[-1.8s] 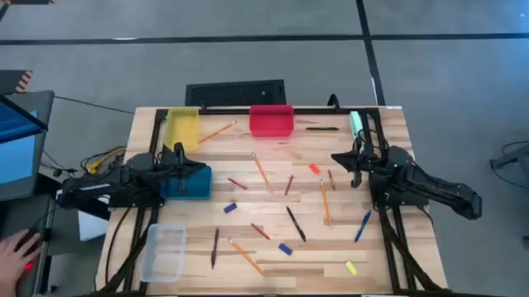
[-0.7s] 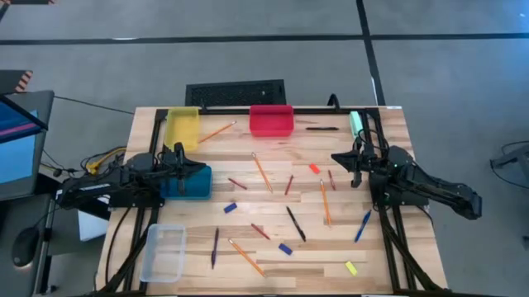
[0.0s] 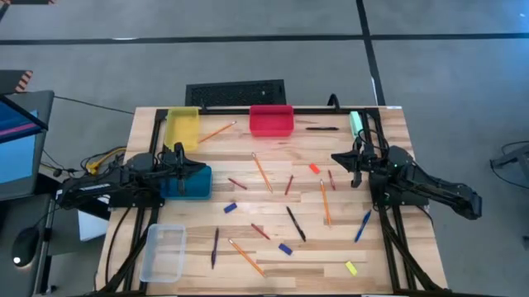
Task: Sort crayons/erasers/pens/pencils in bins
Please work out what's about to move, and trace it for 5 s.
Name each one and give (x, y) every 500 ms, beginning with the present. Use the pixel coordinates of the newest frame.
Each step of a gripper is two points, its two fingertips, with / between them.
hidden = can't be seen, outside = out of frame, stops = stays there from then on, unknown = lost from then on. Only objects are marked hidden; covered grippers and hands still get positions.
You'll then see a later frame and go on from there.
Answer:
red crayon: (238, 183) (238, 183) (238, 183) (238, 183) (238, 183) (238, 183) hidden hidden hidden hidden (256, 164)
robot's left gripper: (206, 165)/(206, 165) (206, 163)/(206, 163) (207, 162)/(207, 162) (216, 158)/(216, 158) (232, 162)/(232, 162) (243, 175)/(242, 176) (244, 183)/(242, 189) (244, 184)/(242, 190) (243, 185)/(241, 190) (239, 185)/(239, 186) (244, 172)/(244, 173)

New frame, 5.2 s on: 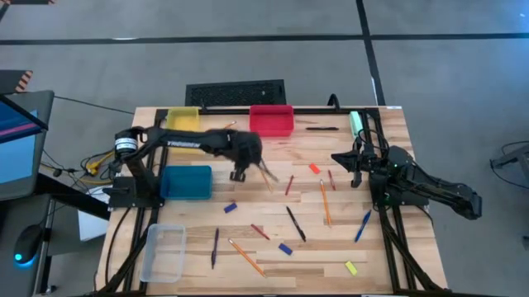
red crayon: (256, 164) (274, 120) hidden hidden hidden hidden (272, 116) stops
robot's left gripper: (251, 159)/(251, 160) (271, 118)/(271, 119) (276, 116)/(276, 117) (278, 117)/(278, 118) (277, 120)/(277, 121) (273, 111)/(274, 113) (280, 104)/(280, 104) (277, 117)/(277, 117) (263, 140)/(263, 140) (248, 144)/(248, 144) (245, 140)/(245, 140)
robot's right gripper: (332, 157)/(332, 156) (332, 157)/(332, 156) (332, 157)/(332, 156) (332, 157)/(332, 156) (332, 157)/(332, 156) (332, 157)/(332, 156) (332, 157)/(332, 156) (332, 157)/(332, 156) (332, 157)/(332, 156) (335, 148)/(335, 147) (337, 134)/(338, 134)

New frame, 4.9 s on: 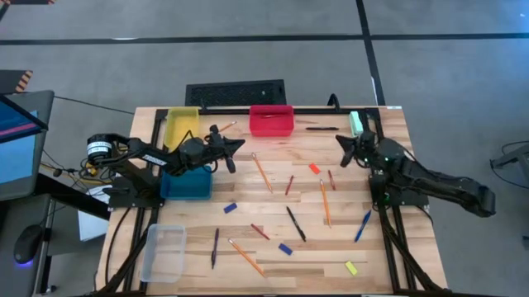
black pen: (322, 129) (322, 129) (322, 129) (322, 129) (322, 129) (322, 129) (322, 129) (322, 129) (322, 132) (323, 136) (324, 140)
robot's right gripper: (336, 135)/(336, 135) (338, 130)/(338, 130) (318, 126)/(319, 126) (318, 127)/(321, 123) (323, 133)/(324, 127) (321, 130)/(323, 123) (321, 133)/(323, 127) (321, 135)/(322, 132) (322, 137)/(323, 135) (325, 139)/(325, 138) (323, 142)/(324, 141)

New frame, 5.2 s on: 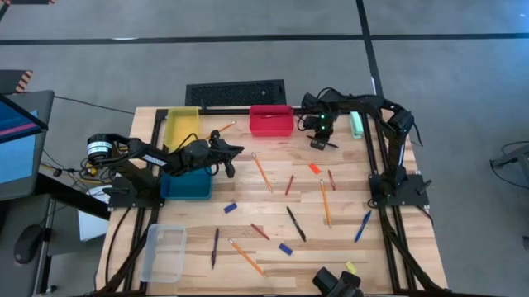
black pen: (323, 142) (314, 136) (280, 140) (257, 149) (253, 154) (252, 159) (251, 161) (233, 148) (210, 130) (187, 113) (180, 125)
robot's left gripper: (245, 148)/(245, 148) (246, 152)/(246, 152) (249, 149)/(250, 153) (248, 147)/(247, 155) (248, 145)/(246, 156) (250, 151)/(248, 159) (249, 154)/(249, 155) (247, 140)/(247, 142) (225, 119)/(226, 121) (195, 102)/(196, 102) (189, 115)/(190, 115)
robot's right gripper: (323, 145)/(324, 143) (314, 137)/(314, 136) (277, 143)/(278, 142) (255, 152)/(255, 150) (250, 158)/(250, 156) (250, 160)/(250, 158) (250, 165)/(250, 160) (266, 166)/(265, 158) (280, 162)/(280, 161) (299, 157)/(299, 157) (303, 157)/(303, 157)

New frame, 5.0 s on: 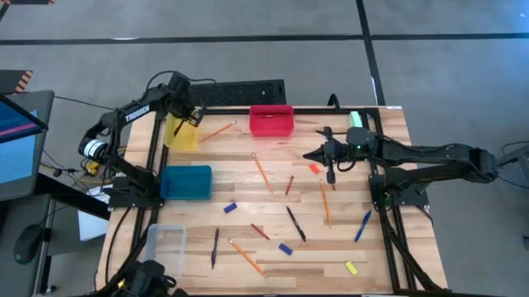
black pen: (180, 125) (181, 127) (181, 131) (181, 132) (182, 133) (183, 133) (185, 133) stops
robot's left gripper: (189, 115)/(190, 115) (189, 117)/(190, 117) (189, 121)/(190, 122) (188, 123)/(189, 124) (191, 125)/(192, 126) (189, 125)/(190, 125) (190, 125)/(191, 126) (187, 125)/(190, 127) (193, 110)/(194, 111) (224, 128)/(224, 128) (235, 141)/(235, 141)
robot's right gripper: (303, 157)/(303, 157) (302, 157)/(302, 156) (301, 156)/(301, 156) (301, 156)/(301, 156) (301, 156)/(301, 156) (301, 156)/(301, 156) (301, 156)/(301, 156) (301, 156)/(301, 156) (302, 157)/(302, 156) (303, 158)/(303, 157) (318, 170)/(318, 169)

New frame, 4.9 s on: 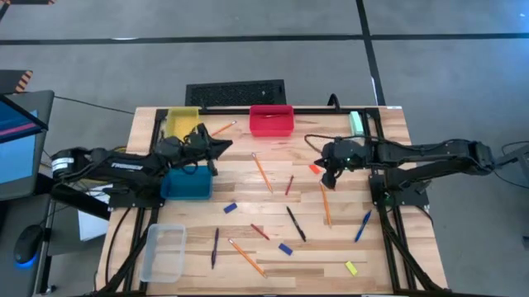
orange pencil: (326, 203) (326, 203) (327, 204) (329, 202) (331, 201) (327, 194) (305, 181) (271, 164) (253, 160) (252, 159) (250, 156)
robot's left gripper: (233, 141)/(233, 142) (238, 140)/(238, 140) (238, 140)/(238, 140) (238, 140)/(238, 141) (238, 141)/(239, 141) (236, 140)/(236, 140) (237, 143)/(237, 143) (245, 147)/(244, 153) (254, 151)/(252, 159) (253, 151)/(253, 152) (242, 140)/(242, 141)
robot's right gripper: (315, 164)/(315, 164) (326, 188)/(328, 187) (322, 198)/(328, 196) (326, 198)/(330, 196) (327, 195)/(329, 194) (322, 189)/(323, 188) (295, 176)/(295, 175) (265, 159)/(265, 158) (251, 159)/(252, 157) (251, 161)/(251, 158) (264, 160)/(265, 152)

